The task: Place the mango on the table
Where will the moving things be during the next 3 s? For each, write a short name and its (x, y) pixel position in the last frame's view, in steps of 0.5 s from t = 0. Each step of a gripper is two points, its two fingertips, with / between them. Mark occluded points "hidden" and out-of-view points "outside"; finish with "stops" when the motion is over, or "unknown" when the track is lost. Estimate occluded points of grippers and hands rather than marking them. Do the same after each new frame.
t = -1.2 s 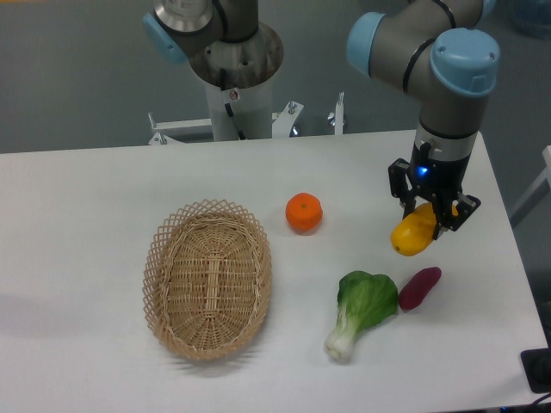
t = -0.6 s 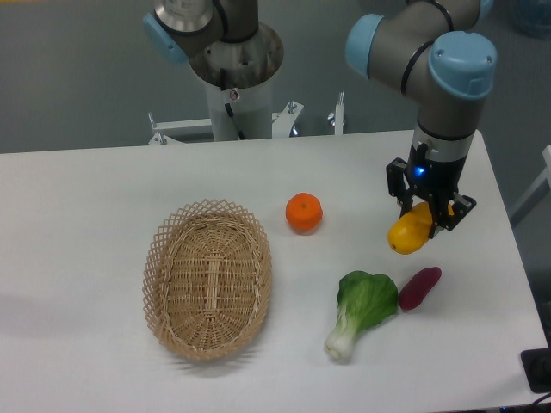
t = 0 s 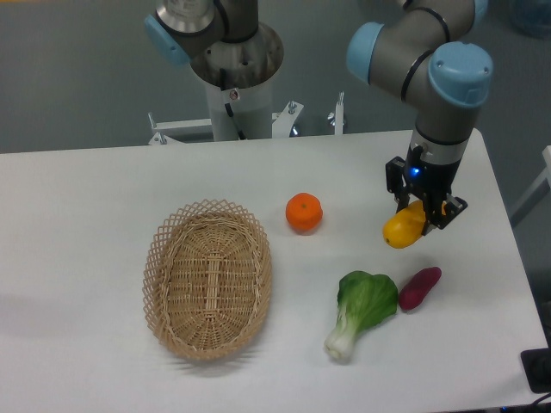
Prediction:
yellow mango: (407, 224) (409, 237) (403, 246) stops
gripper: (424, 229)/(405, 215) (425, 241)/(407, 227) (416, 251)/(399, 238) (411, 254)/(392, 238) (425, 257)/(390, 229) (461, 259)/(421, 231) (484, 238)/(441, 205)

